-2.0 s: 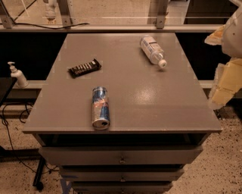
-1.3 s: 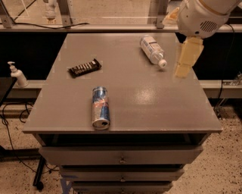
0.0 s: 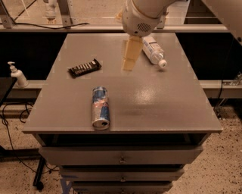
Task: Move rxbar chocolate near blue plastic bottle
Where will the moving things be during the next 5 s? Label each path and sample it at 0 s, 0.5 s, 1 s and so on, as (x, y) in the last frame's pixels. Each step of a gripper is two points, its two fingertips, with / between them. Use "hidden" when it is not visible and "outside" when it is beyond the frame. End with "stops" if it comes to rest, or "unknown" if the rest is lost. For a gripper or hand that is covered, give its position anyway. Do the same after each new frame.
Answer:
black rxbar chocolate bar: (85, 69) (85, 69) (85, 69) (85, 69) (85, 69) (85, 68) (88, 65) (93, 63) (96, 67) (98, 72) (98, 72)
robot gripper: (126, 74)/(117, 18) (110, 77)/(105, 28) (95, 80)/(94, 38) (84, 81)/(86, 47) (82, 78)/(85, 54) (81, 74)/(84, 62) (85, 68)/(86, 64) (91, 63)/(92, 61) (95, 56)/(96, 54) (100, 49)/(100, 48) (101, 51)/(101, 48)

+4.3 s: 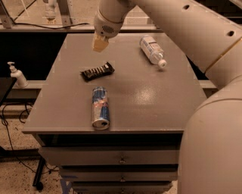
black rxbar chocolate bar: (98, 72) (98, 72) (98, 72) (98, 72) (98, 72) (98, 72) (98, 72) (98, 72) (99, 70) (102, 63) (112, 55)
robot gripper: (98, 51)/(98, 49) (102, 49)/(102, 47) (98, 60)/(99, 47) (94, 73)/(96, 44) (92, 82)/(94, 46) (92, 86)/(95, 52) (91, 83)/(94, 63) (91, 76)/(93, 69) (92, 72)/(93, 69) (96, 63)/(97, 61) (106, 54)/(107, 52)

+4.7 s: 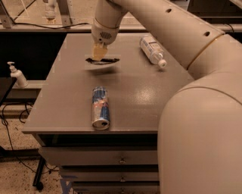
black rxbar chocolate bar: (102, 61) (117, 52) (138, 48) (162, 50) (179, 55) (188, 60) (186, 64) (179, 68) (172, 68) (168, 68) (167, 69)
robot gripper: (97, 60)/(98, 58) (111, 50)/(112, 49) (132, 47)/(133, 45) (157, 48)/(157, 46) (174, 53)/(174, 51) (182, 58)/(182, 55) (181, 63)/(181, 60) (175, 66)/(175, 64) (168, 67)/(168, 64) (163, 67)/(163, 64) (161, 68)/(161, 65)

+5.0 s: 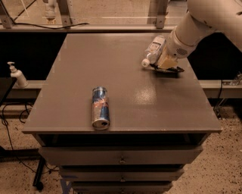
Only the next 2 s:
robot gripper: (161, 68)/(161, 65) (160, 79)/(161, 52) (166, 85)/(169, 45) (174, 88)/(183, 42) (183, 91)/(196, 38)

